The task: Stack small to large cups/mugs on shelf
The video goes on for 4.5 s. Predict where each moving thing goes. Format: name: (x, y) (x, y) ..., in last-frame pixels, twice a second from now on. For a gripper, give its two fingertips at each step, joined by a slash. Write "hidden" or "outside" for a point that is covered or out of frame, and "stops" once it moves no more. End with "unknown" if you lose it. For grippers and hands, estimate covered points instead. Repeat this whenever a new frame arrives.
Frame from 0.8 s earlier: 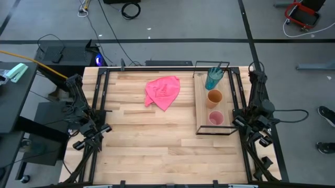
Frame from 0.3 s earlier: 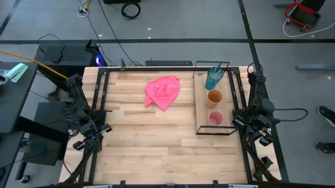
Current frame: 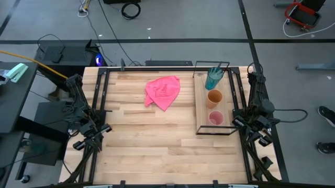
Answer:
robot's right gripper: (245, 144)/(243, 142) (243, 148)/(241, 146) stops

